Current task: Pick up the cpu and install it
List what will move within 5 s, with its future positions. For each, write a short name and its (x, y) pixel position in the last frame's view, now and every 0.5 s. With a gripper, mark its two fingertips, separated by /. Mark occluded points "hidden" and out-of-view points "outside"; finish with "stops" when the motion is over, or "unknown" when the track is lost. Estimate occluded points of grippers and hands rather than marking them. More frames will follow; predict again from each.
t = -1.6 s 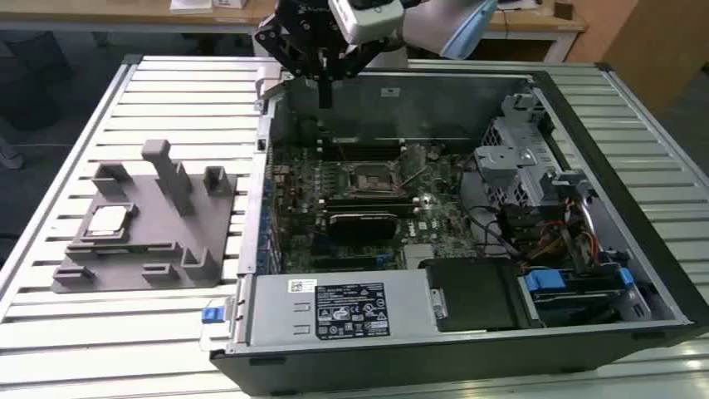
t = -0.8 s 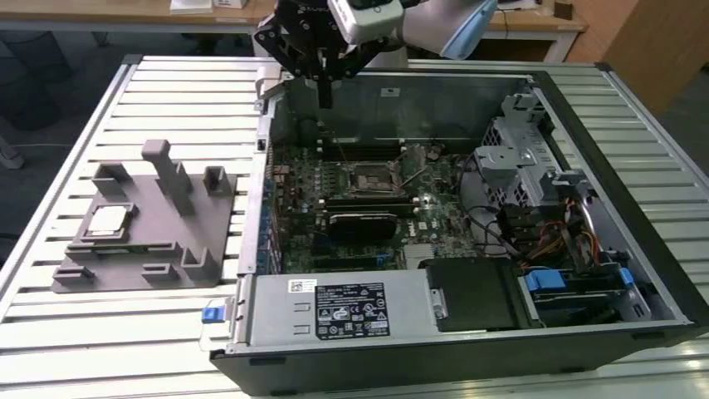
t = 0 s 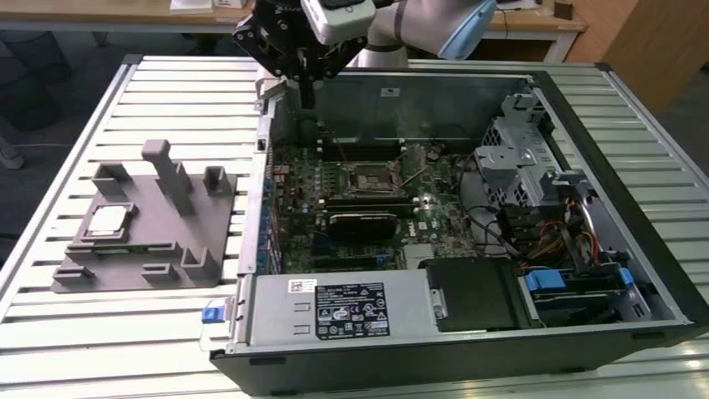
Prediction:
gripper: (309, 113)/(309, 113) (296, 113)/(295, 113) (282, 114)/(281, 114) (267, 114)/(267, 114) (253, 114)/(253, 114) (237, 115)/(237, 115) (219, 114)/(218, 114) (200, 111)/(200, 111) (181, 109)/(181, 109) (162, 110)/(161, 110) (142, 111)/(141, 111)

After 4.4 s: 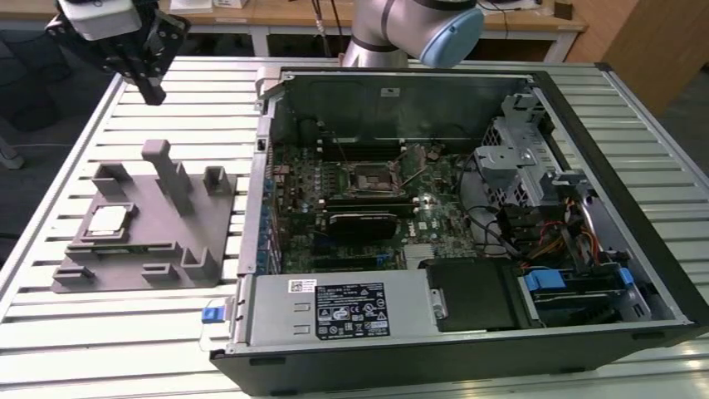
gripper: (166, 110)/(165, 110) (146, 110)/(145, 110) (121, 111)/(120, 111) (101, 112)/(100, 112) (81, 113)/(80, 113) (61, 113)/(61, 113) (43, 114)/(43, 114) (34, 114)/(34, 114) (33, 114)/(33, 114) (33, 114)/(32, 114) (41, 116)/(22, 115)

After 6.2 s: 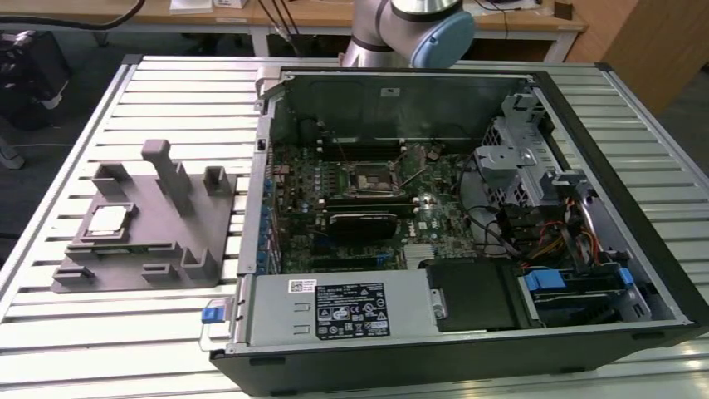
gripper: (68, 132)/(11, 131) (75, 138)/(18, 140) (80, 145)/(23, 148) (83, 151)/(27, 155) (88, 156)/(32, 160) (92, 161)/(37, 165) (94, 168)/(41, 172) (98, 174)/(46, 177) (102, 178)/(50, 181) (105, 183)/(53, 185) (107, 187)/(57, 190)

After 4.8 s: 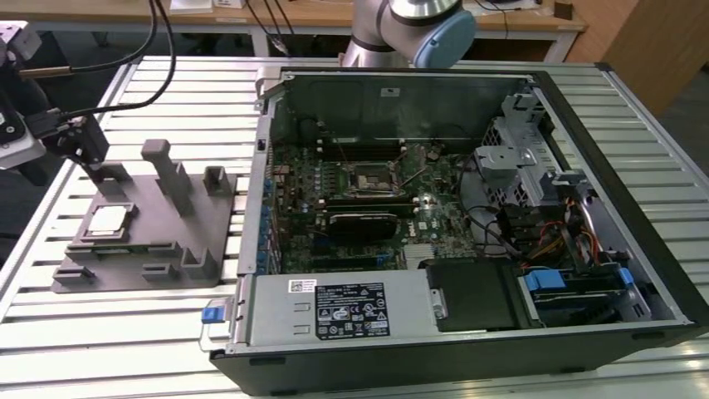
gripper: (106, 185)/(55, 188) (110, 191)/(60, 193) (113, 195)/(63, 197) (118, 199)/(69, 201) (121, 203)/(73, 204) (124, 207)/(77, 208) (126, 210)/(80, 212) (129, 213)/(83, 215) (130, 216)/(84, 218) (133, 219)/(88, 220) (135, 221)/(90, 222)

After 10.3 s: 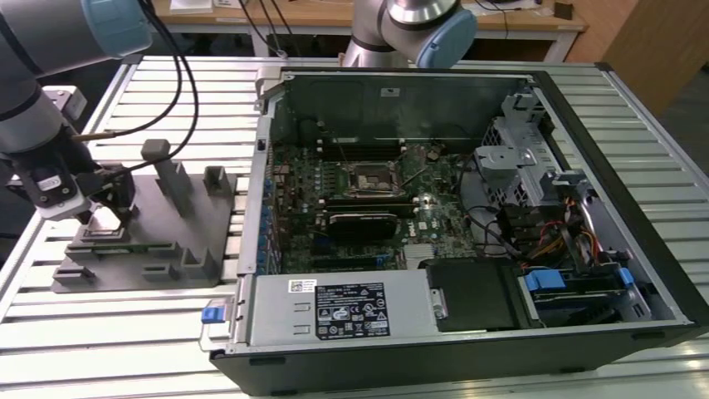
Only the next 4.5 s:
square silver CPU: (106, 219) (106, 219) (104, 217) (100, 213) (97, 209) (94, 206) (90, 202) (87, 199) (85, 197) (82, 193)
gripper: (130, 222)/(96, 223) (130, 222)/(96, 223) (128, 222)/(98, 223) (124, 218)/(94, 219) (121, 214)/(91, 215) (118, 210)/(87, 211) (115, 207)/(84, 208) (114, 204)/(82, 205) (112, 202)/(80, 203) (109, 198)/(76, 199)

